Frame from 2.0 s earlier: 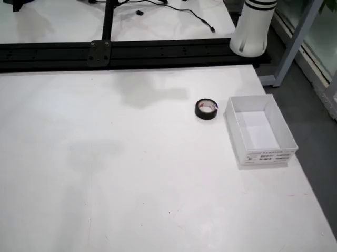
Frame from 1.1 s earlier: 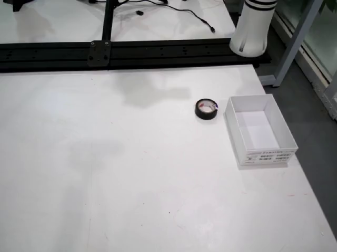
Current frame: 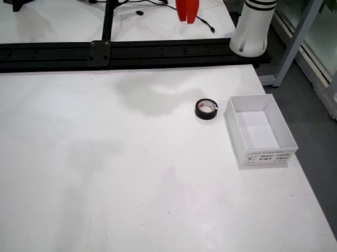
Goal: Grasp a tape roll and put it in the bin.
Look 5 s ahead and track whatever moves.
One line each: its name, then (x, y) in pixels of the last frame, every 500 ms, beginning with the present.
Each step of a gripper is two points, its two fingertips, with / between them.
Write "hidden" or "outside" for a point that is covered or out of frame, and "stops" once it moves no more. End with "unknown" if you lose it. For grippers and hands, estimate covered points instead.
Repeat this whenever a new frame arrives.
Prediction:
red robot gripper: (183, 20)/(191, 23) (190, 42)/(198, 46) (197, 64)/(205, 68) (202, 82)/(210, 87) (204, 94)/(211, 98) (206, 104)/(214, 109) (208, 110)/(215, 115) (208, 113)/(215, 119) (207, 114)/(212, 119) (205, 115)/(209, 118) (206, 112)/(209, 116)

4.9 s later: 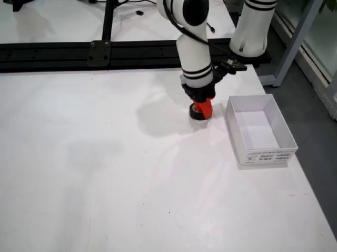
black tape roll: (201, 110) (210, 98) (219, 87) (235, 83) (255, 86) (258, 97) (257, 110) (254, 124) (253, 130) stops
red robot gripper: (204, 115)/(206, 118) (215, 102)/(217, 105) (225, 90)/(228, 92) (242, 86)/(246, 88) (263, 88)/(268, 90) (266, 99)/(271, 101) (265, 113)/(270, 115) (259, 124)/(269, 127) (248, 124)/(266, 128) (258, 124)/(263, 125) (262, 100)/(264, 100)

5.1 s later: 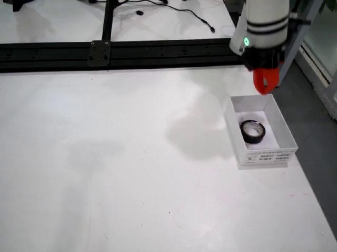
red robot gripper: (262, 94)/(265, 94) (235, 43)/(237, 43) outside outside outside outside outside outside outside outside outside

